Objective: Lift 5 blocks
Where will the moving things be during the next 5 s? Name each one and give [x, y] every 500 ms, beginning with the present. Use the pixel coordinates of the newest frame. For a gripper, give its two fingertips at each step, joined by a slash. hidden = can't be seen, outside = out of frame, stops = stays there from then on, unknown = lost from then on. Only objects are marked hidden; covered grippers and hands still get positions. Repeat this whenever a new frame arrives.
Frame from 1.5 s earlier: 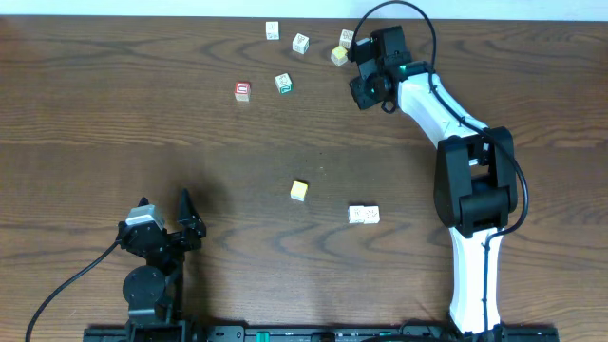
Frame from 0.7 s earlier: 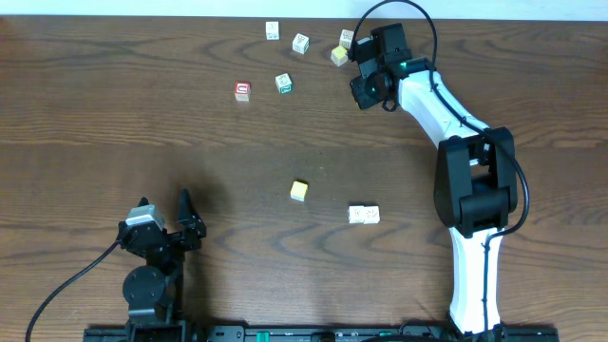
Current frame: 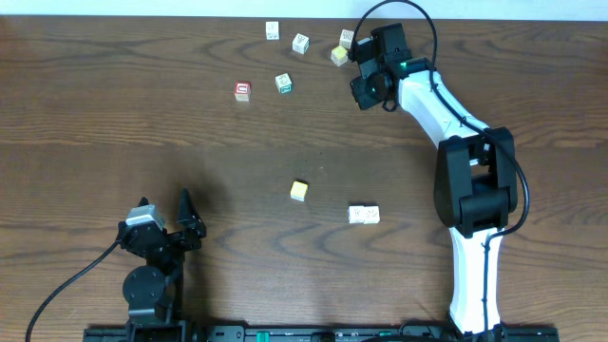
white block with blue side: hidden hidden hidden [406, 110] [483, 220] hidden hidden [586, 241] hidden hidden hidden
robot's right gripper: [358, 92]/[369, 88] [361, 93]/[369, 90] [362, 92]/[370, 90] [406, 71]/[417, 68] [515, 193]/[525, 193] [474, 189]/[484, 191] [464, 173]/[470, 174] [527, 209]/[544, 219] [580, 244]/[598, 276] [584, 212]/[600, 239] [539, 160]/[567, 179]

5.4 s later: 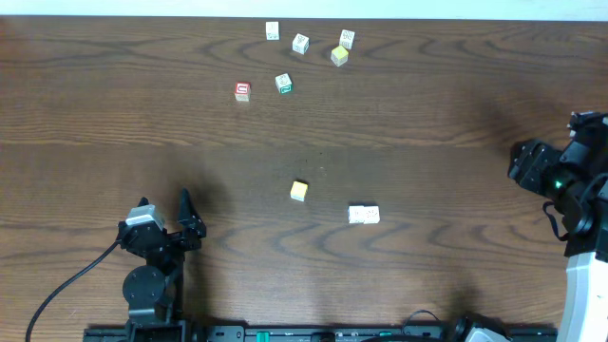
robot's right gripper: [514, 145]/[546, 159] [505, 117]/[547, 128] [503, 136]/[545, 148] [537, 188]/[575, 216] [563, 241]/[579, 278] [590, 250]/[598, 291] [601, 238]/[605, 275] [601, 229]/[604, 264] [596, 228]/[597, 260] [606, 220]/[606, 250] [592, 226]/[593, 253]

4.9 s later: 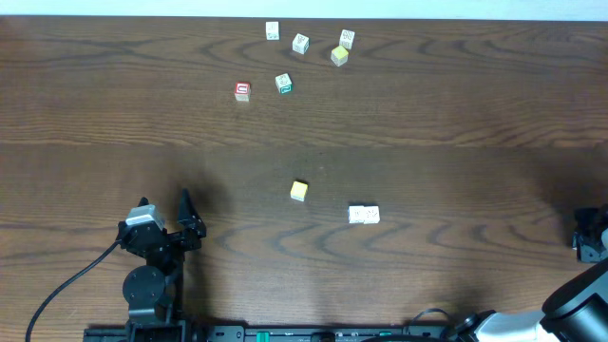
white block with blue side: [581, 242] [580, 239] [580, 239] [576, 234] [556, 206] [523, 181] [493, 152] [459, 157] [442, 170] stops
robot's right gripper: [593, 226]/[594, 254] [594, 230]/[595, 246] [593, 230]/[594, 248] [593, 233]/[594, 245] [573, 203]/[576, 211] [527, 171]/[533, 178] [495, 145]/[502, 150] [457, 151]/[465, 154] [440, 166]/[448, 168] [436, 172]/[445, 174] [440, 168]/[449, 170]

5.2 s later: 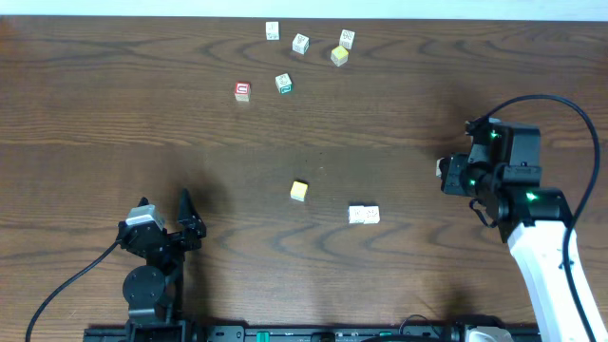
white block with blue side: [445, 168] [447, 171] [445, 184] [439, 208] [435, 214] [427, 217] [415, 214] [403, 212] [400, 213] stops
robot's right gripper: [445, 164]/[454, 166] [446, 167]/[456, 169] [445, 175]/[455, 177] [438, 206]/[447, 208] [435, 211]/[444, 213] [432, 211]/[441, 212] [432, 199]/[441, 200] [402, 209]/[410, 209] [406, 211]/[415, 211] [397, 211]/[406, 211] [392, 211]/[404, 210]

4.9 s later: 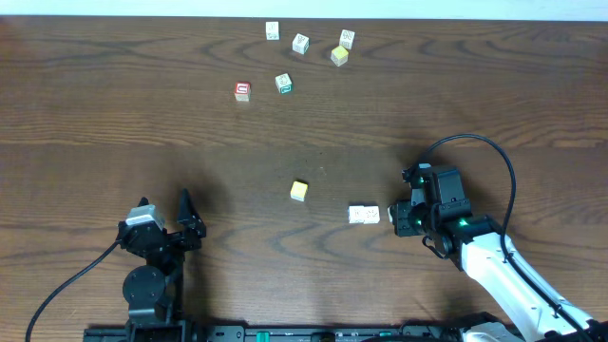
robot's right gripper: [393, 211]/[404, 210] [390, 209]/[405, 208] [393, 203]/[402, 202] [417, 205]/[418, 205] [417, 210]/[417, 210] [414, 218]/[414, 218] [406, 219]/[406, 219] [400, 219]/[400, 219] [404, 215]/[404, 215] [397, 211]/[397, 211] [395, 211]/[395, 211]

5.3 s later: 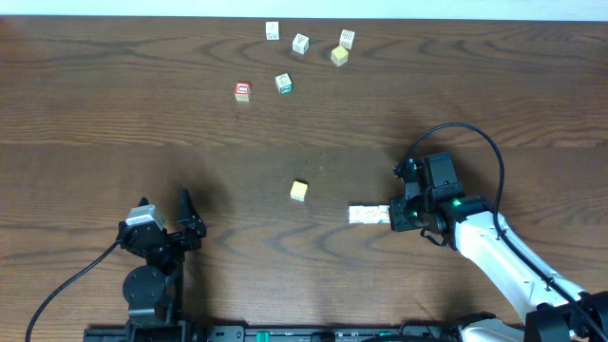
robot's left gripper: [146, 200]/[183, 192] [146, 200]/[183, 192] [146, 200]/[183, 192] [146, 200]/[183, 192] [146, 200]/[183, 192] [146, 200]/[183, 192] [140, 198]/[178, 189] [171, 184]/[209, 187] [206, 157]/[240, 162] [218, 148]/[249, 153] [220, 114]/[251, 117]
robot's right gripper: [395, 210]/[395, 210] [393, 210]/[393, 210] [396, 210]/[396, 210] [400, 212]/[400, 212] [393, 165]/[405, 162] [385, 149]/[408, 144] [408, 161]/[438, 156] [419, 167]/[444, 164] [431, 164]/[458, 163] [433, 164]/[459, 164] [429, 163]/[453, 163]

